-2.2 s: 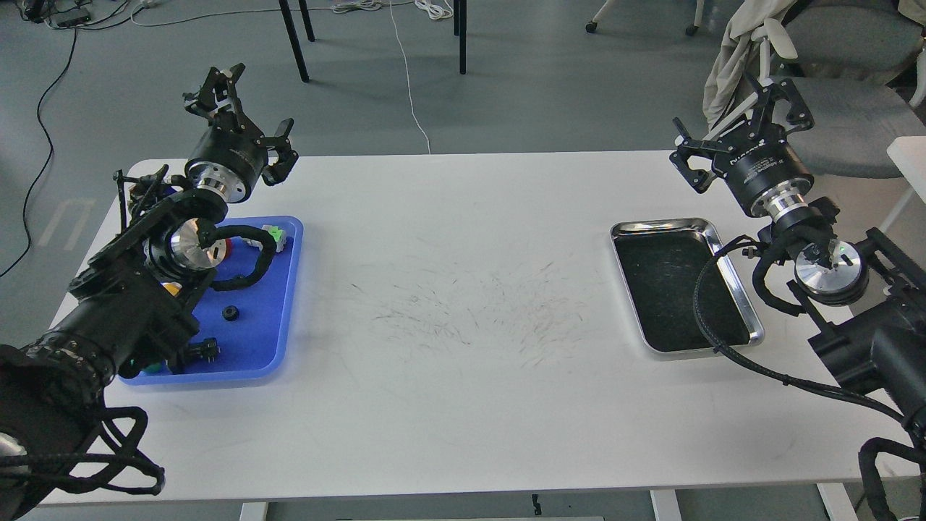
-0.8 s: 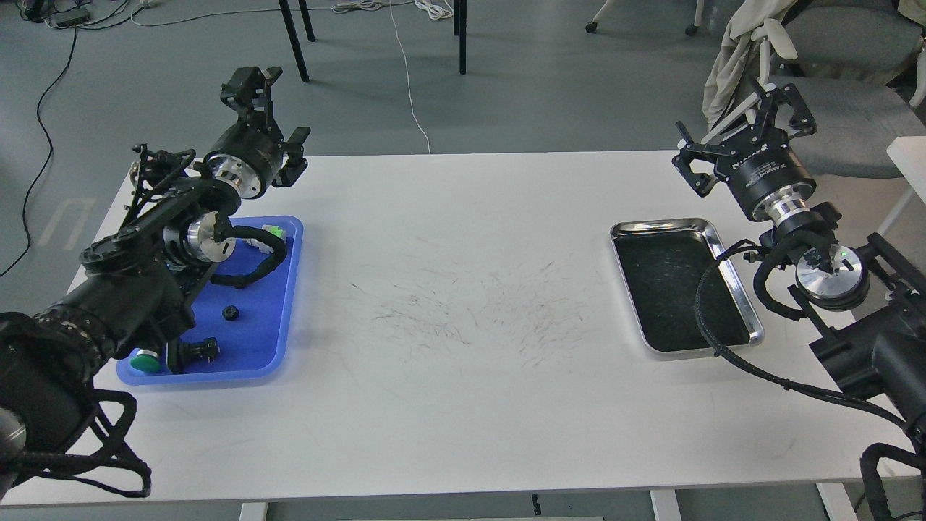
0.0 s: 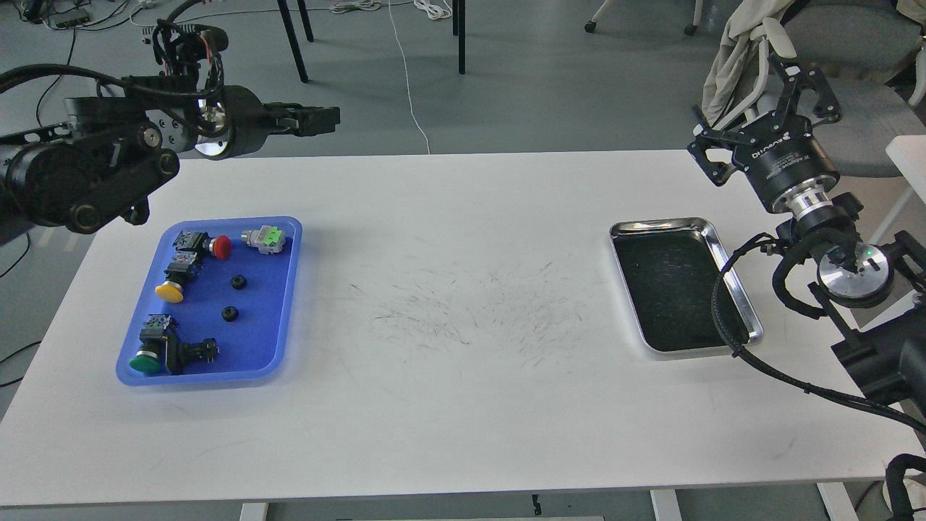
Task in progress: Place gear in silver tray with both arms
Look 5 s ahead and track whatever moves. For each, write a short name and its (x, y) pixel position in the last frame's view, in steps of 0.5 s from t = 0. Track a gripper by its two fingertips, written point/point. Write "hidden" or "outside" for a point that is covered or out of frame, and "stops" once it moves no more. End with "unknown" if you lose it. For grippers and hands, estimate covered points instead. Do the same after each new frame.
robot's left gripper: (341, 108)/(292, 113) (279, 149)/(216, 136) (247, 201)/(187, 204) (252, 239)/(197, 242) (267, 257)/(213, 255) (270, 265)/(218, 264) (267, 271)/(217, 270) (264, 273)/(220, 271) (261, 275)/(224, 274) (262, 278)/(232, 276) (241, 277)/(235, 276)
robot's right gripper: (770, 62)/(699, 107) (781, 72)/(711, 116) (773, 77)/(705, 122) (775, 82)/(707, 127) (783, 82)/(715, 127) (779, 80)/(710, 125) (783, 83)/(713, 128) (782, 88)/(713, 132) (785, 91)/(716, 135) (790, 93)/(720, 136) (794, 95)/(724, 138)

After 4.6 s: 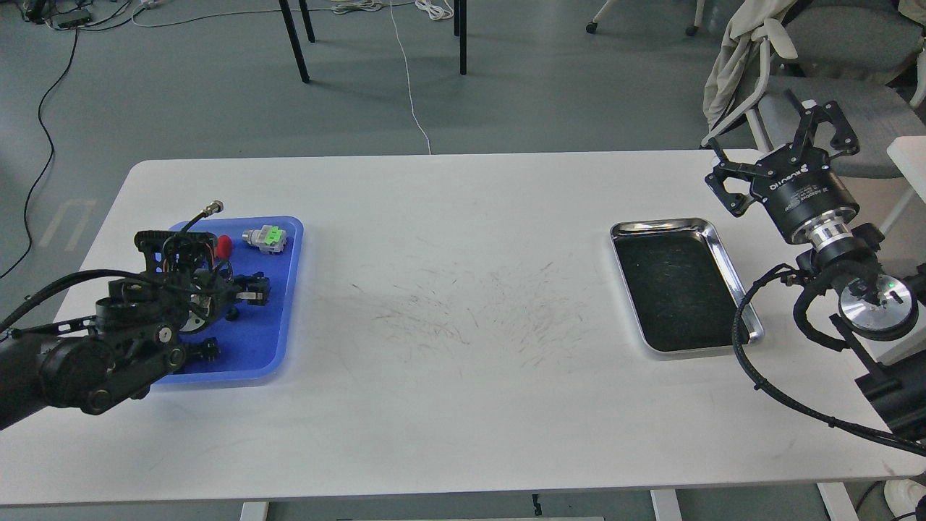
small black gear: (239, 281) (240, 278) (277, 211) (448, 196) (518, 238) (517, 279) (526, 318) (530, 342) stops
robot's left gripper: (258, 278)/(238, 276) (238, 275)/(233, 275) (256, 219)/(251, 219) (423, 158)/(419, 157) (516, 210)/(511, 209) (528, 276)/(524, 274) (549, 318)/(544, 315) (551, 331)/(533, 321) (565, 341)/(517, 313) (558, 157)/(504, 166) outside/(294, 58)
robot's right gripper: (790, 95)/(721, 138) (796, 95)/(726, 138) (808, 85)/(735, 128) (833, 81)/(757, 125) (849, 84)/(772, 130) (856, 89)/(779, 134) (874, 95)/(794, 137) (875, 94)/(794, 137) (871, 95)/(791, 137) (871, 92)/(792, 135) (838, 6)/(763, 69)

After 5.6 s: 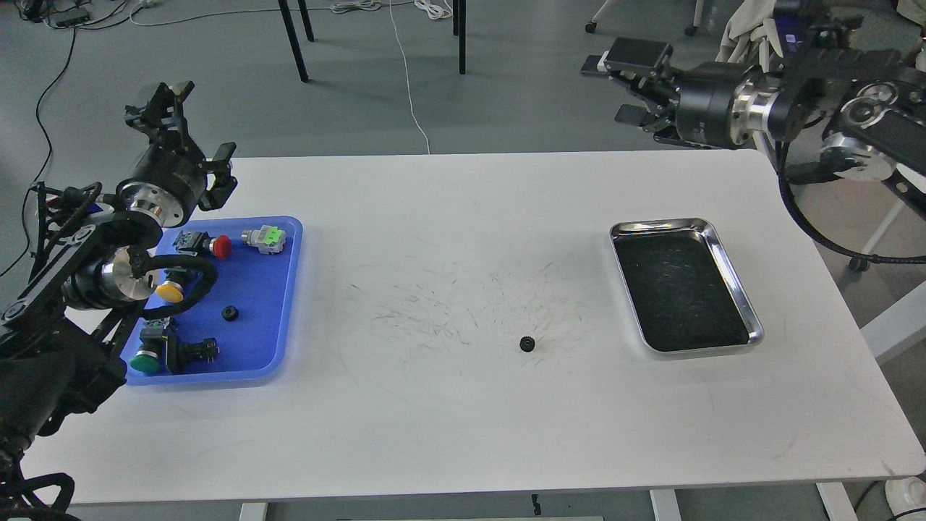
small black gear: (528, 344) (528, 344) (528, 344) (528, 344) (528, 344) hidden hidden (509, 345) (539, 246) (658, 179) (691, 225)
robot's left gripper: (196, 81)/(236, 136) (177, 89)/(221, 142) (173, 83)/(216, 136) (162, 83)/(206, 136) (150, 79)/(196, 132) (138, 75)/(185, 129) (139, 76)/(186, 129) (138, 75)/(185, 129) (139, 75)/(185, 129) (143, 76)/(189, 129) (147, 75)/(192, 129)
robot's right gripper: (604, 54)/(630, 104) (501, 245)/(553, 234) (493, 323)/(541, 299) (487, 353)/(533, 325) (495, 353)/(539, 325) (499, 363)/(544, 339) (512, 357)/(547, 342) (526, 346)/(527, 345) (513, 295)/(513, 295) (656, 175)/(657, 175) (702, 251)/(703, 251)

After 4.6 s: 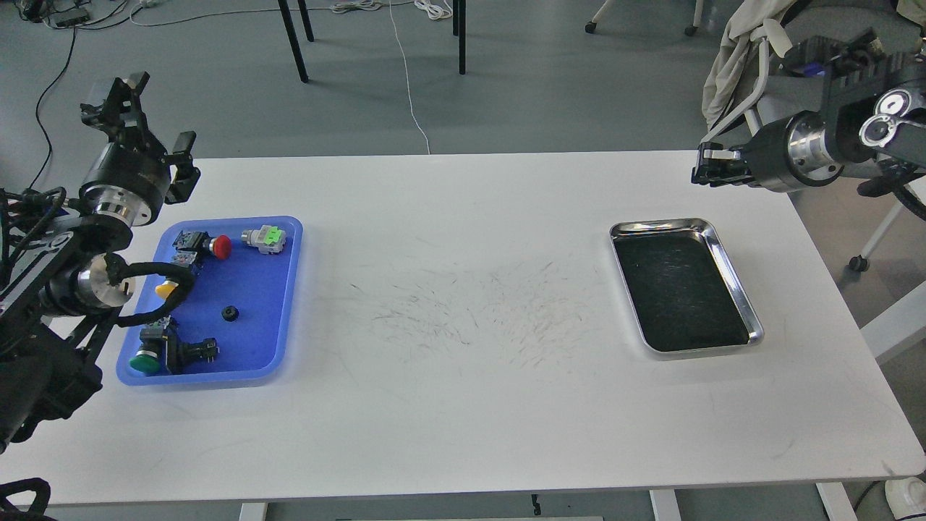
small black gear: (700, 169) (689, 242) (667, 252) (674, 260) stops
robot's left gripper: (145, 77)/(190, 130) (147, 75)/(192, 128) (141, 70)/(187, 124) (133, 66)/(179, 121) (83, 38)/(130, 99) outside/(108, 62) (229, 222)/(181, 223) (250, 298)/(202, 278) (247, 316)/(205, 298) (248, 316)/(223, 305) (237, 309)/(232, 306)
robot's right gripper: (695, 175)/(696, 175) (697, 256)/(698, 257) (668, 260)/(691, 263) (647, 223)/(696, 236) (678, 21)/(692, 79) (819, 7)/(751, 66) (810, 114)/(744, 156) (791, 160)/(729, 197) (785, 157)/(724, 195) (779, 155)/(717, 193) (779, 150)/(717, 189)

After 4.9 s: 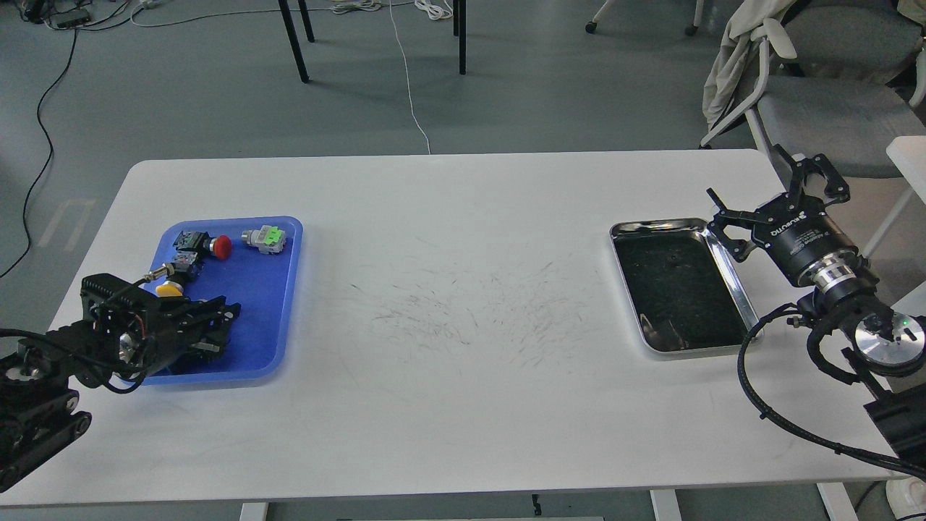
small black gear: (229, 310) (235, 206) (404, 158) (556, 250) (559, 305) (553, 334) hidden (550, 352) stops
robot's left gripper: (238, 309)/(233, 306) (224, 241)/(219, 238) (385, 137)/(380, 134) (585, 255)/(581, 251) (567, 303)/(563, 299) (564, 337)/(556, 330) (578, 339)/(542, 312) (583, 253)/(530, 236) (385, 29)/(351, 69) (197, 66)/(223, 127) (174, 80)/(201, 139)
robot's right gripper: (778, 151)/(717, 190) (778, 141)/(716, 181) (800, 121)/(734, 163) (810, 117)/(743, 159) (810, 117)/(743, 159) (812, 115)/(744, 157) (802, 119)/(735, 160) (805, 94)/(737, 138) (695, 33)/(652, 101) (485, 119)/(519, 167) (473, 317)/(520, 283)

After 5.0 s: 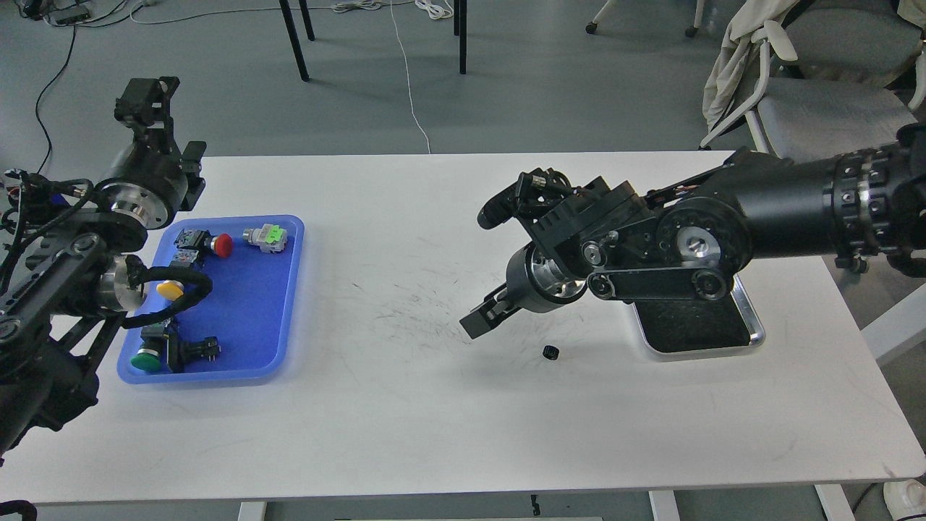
small black gear: (550, 352) (550, 352) hidden (538, 363) (535, 272) (634, 208) (686, 258) (692, 273) stops
robot's left gripper: (174, 81)/(202, 139) (167, 68)/(196, 128) (171, 70)/(199, 130) (172, 69)/(199, 129) (170, 67)/(198, 127) (172, 64)/(198, 125) (175, 67)/(200, 126) (177, 67)/(202, 127) (178, 69)/(203, 128) (163, 43)/(191, 105) (174, 80)/(217, 132)
robot's right gripper: (473, 313)/(520, 279) (504, 365)/(545, 327) (535, 370)/(562, 342) (544, 357)/(549, 353) (529, 312)/(530, 312) (637, 172)/(639, 172) (695, 267)/(697, 267) (666, 290)/(719, 283) (649, 212)/(700, 216) outside/(662, 48) (748, 61)/(684, 106)

